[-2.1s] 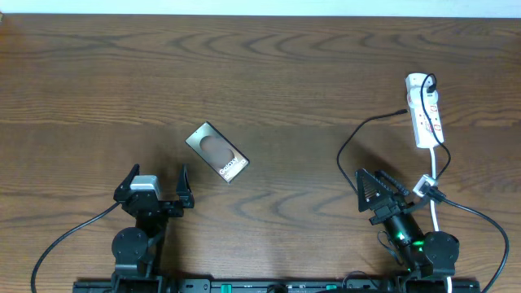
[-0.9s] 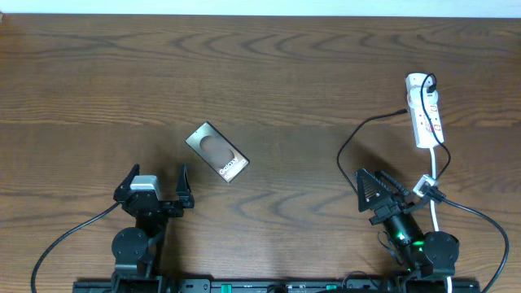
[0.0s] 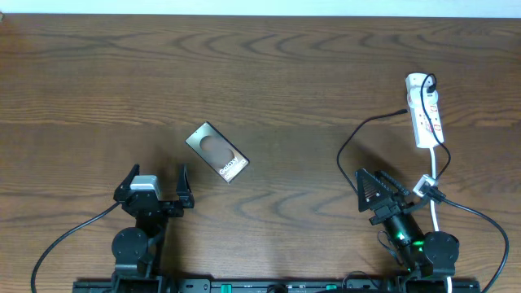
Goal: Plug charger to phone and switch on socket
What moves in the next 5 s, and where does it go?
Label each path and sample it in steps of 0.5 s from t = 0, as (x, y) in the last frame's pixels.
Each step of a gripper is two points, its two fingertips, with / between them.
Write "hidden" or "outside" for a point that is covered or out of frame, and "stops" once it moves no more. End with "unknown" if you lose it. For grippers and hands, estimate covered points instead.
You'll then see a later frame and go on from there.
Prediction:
robot's left gripper: (139, 166)/(183, 167) (139, 169)/(182, 169) (145, 165)/(186, 163) (158, 146)/(197, 137) (171, 153)/(206, 141) (178, 173)/(204, 141) (190, 153)/(216, 126) (202, 155)/(229, 131) (201, 160)/(228, 136) stops

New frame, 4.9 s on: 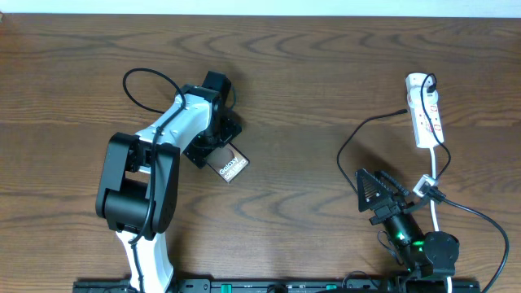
Galaxy smartphone: (217, 152) (217, 152) (218, 152) (218, 152) (215, 153) (215, 155) (230, 160) (234, 160) (237, 157) stops
robot's left gripper: (203, 163)/(229, 140) (207, 163)/(233, 141) (211, 161)/(231, 144) (210, 162)/(230, 145) (207, 164)/(229, 148) (202, 163)/(224, 148) (219, 165)/(245, 158) (221, 160)/(248, 158) (217, 160)/(253, 156) (221, 161)/(254, 150) (223, 161)/(256, 149)

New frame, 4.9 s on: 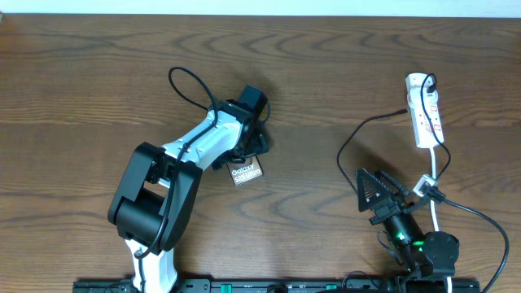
robot's left gripper: (223, 162)/(256, 150) (222, 161)/(255, 147) (223, 161)/(255, 146) (231, 152)/(263, 137) (231, 152)/(264, 139) (231, 152)/(264, 140) (230, 153)/(264, 142) (230, 154)/(264, 145) (227, 156)/(261, 146) stops

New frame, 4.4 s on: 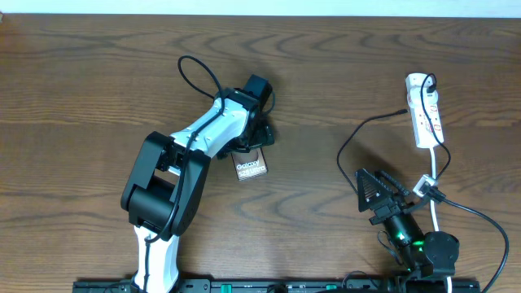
Galaxy smartphone: (246, 148) (245, 148) (245, 149) (244, 151) (243, 161) (253, 169) (279, 170) (300, 160) (314, 143) (321, 128) (325, 119)
robot's left gripper: (227, 156)/(261, 147) (227, 156)/(261, 146) (231, 155)/(257, 148) (230, 156)/(256, 149) (226, 167)/(252, 161) (243, 174)/(270, 168) (273, 176)/(295, 169) (298, 166)/(311, 158) (315, 141)/(321, 133) (323, 126)/(328, 116) (322, 127)/(328, 114)
robot's right gripper: (360, 171)/(376, 173) (360, 171)/(376, 173) (360, 171)/(376, 173) (360, 171)/(376, 173) (360, 171)/(376, 173) (360, 171)/(376, 173) (360, 171)/(376, 173) (360, 171)/(376, 173) (361, 171)/(379, 172) (368, 187)/(401, 197) (356, 184)/(392, 178)

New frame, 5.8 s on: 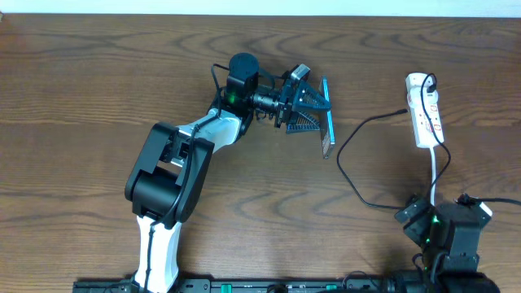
Galaxy smartphone: (326, 117) (327, 117) (328, 118) (328, 118) (328, 118) (328, 117) (327, 117) (326, 117) (324, 117) (336, 118) (339, 130)
robot's left gripper: (323, 125)/(330, 109) (323, 127)/(330, 108) (322, 128)/(331, 106) (322, 129)/(331, 105) (322, 128)/(331, 105) (322, 128)/(331, 105) (322, 128)/(331, 105) (322, 127)/(330, 104) (322, 125)/(329, 106) (281, 97)/(284, 71) (254, 74)/(253, 60)
robot's right gripper: (415, 199)/(449, 231) (391, 174)/(428, 200) (392, 165)/(439, 179) (396, 154)/(440, 174) (335, 160)/(376, 151) (302, 148)/(344, 138) (309, 137)/(337, 135) (321, 135)/(323, 135) (324, 135)/(324, 135) (343, 134)/(343, 134) (334, 152)/(334, 152)

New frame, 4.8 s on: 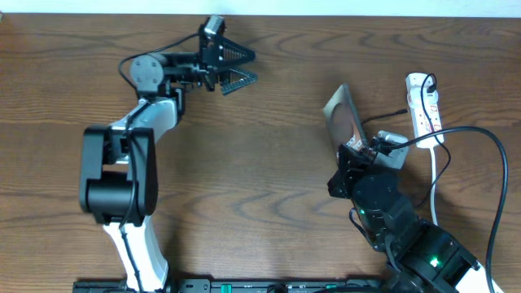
Galaxy smartphone: (346, 126) (328, 136) (325, 138) (322, 139) (326, 137) (273, 117) (250, 116) (234, 122) (222, 136) (224, 139) (228, 138)
robot's left gripper: (256, 75)/(255, 58) (251, 93)/(248, 92) (218, 149)/(215, 139) (189, 132)/(189, 102) (153, 160)/(178, 135) (148, 189)/(180, 178) (175, 154)/(183, 131) (212, 147)/(218, 124) (210, 139)/(211, 113) (213, 139)/(209, 115) (216, 139)/(212, 119)
robot's right gripper: (343, 148)/(343, 148) (328, 155)/(328, 155) (324, 157)/(324, 157) (323, 158)/(323, 158) (327, 155)/(327, 155) (274, 132)/(274, 132) (258, 133)/(258, 133) (251, 132)/(251, 132) (234, 148)/(234, 148) stops

